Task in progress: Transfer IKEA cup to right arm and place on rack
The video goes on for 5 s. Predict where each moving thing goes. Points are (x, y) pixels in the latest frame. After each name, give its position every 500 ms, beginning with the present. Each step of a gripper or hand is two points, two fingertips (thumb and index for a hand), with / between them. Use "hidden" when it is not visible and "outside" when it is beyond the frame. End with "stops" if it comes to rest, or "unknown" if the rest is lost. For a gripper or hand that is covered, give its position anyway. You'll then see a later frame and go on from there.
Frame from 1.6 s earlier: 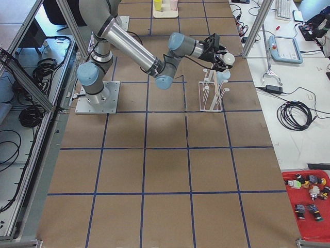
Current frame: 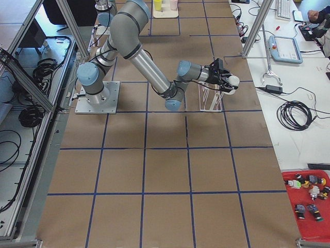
white cup: (232, 85) (228, 89) (225, 93) stops
background person's hand: (311, 17)/(308, 13) (310, 21)/(308, 18) (310, 25)/(307, 23) outside outside outside outside outside outside outside outside
robot's right gripper: (238, 79)/(239, 88) (235, 80)/(236, 89) (235, 77)/(236, 89) (237, 65)/(239, 78) (228, 53)/(229, 66) (208, 51)/(209, 63) (183, 46)/(183, 57) (168, 40)/(168, 51) (169, 33)/(169, 44) stops

